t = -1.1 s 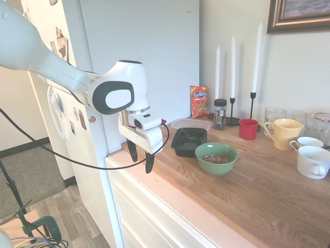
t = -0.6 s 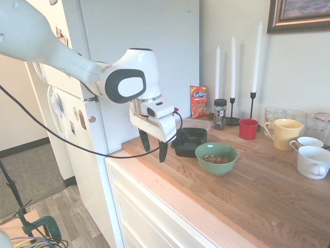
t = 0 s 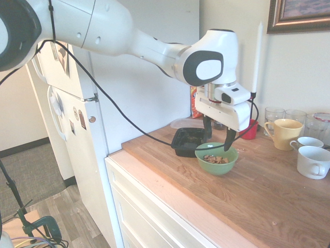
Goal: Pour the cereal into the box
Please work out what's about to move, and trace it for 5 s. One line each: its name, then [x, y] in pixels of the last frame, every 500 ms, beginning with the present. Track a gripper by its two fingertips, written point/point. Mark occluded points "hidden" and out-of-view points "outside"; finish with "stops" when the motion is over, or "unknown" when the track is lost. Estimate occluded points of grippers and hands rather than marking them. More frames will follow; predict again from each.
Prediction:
green bowl: [217, 158] [217, 158] [217, 158] [217, 158] [219, 159] [220, 157] [222, 154] [221, 147] [214, 135] [207, 123] [208, 120]
gripper: [226, 149]/[210, 138] [240, 166]/[224, 152] [241, 182]/[227, 168] [240, 181]/[227, 168] [236, 176]/[229, 169] [232, 170]/[231, 169] [234, 165]/[233, 164] [238, 153]/[237, 152] [222, 127]/[221, 127] [218, 117]/[217, 118] [218, 109]/[218, 110]

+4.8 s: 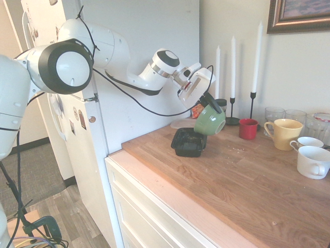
green bowl: [209, 120] [205, 119] [204, 121] [201, 118] [199, 115] [201, 118] [220, 128] [236, 138] [244, 150] [248, 158] [247, 158]
gripper: [219, 112]/[218, 112] [214, 106]/[213, 107] [209, 108]/[209, 109] [205, 102]/[205, 103] [201, 98]/[200, 99] [211, 113]/[210, 113] [237, 142]/[236, 141] [244, 154]/[243, 152] [253, 165]/[252, 164] [256, 173]/[256, 172] [257, 174]/[254, 170]

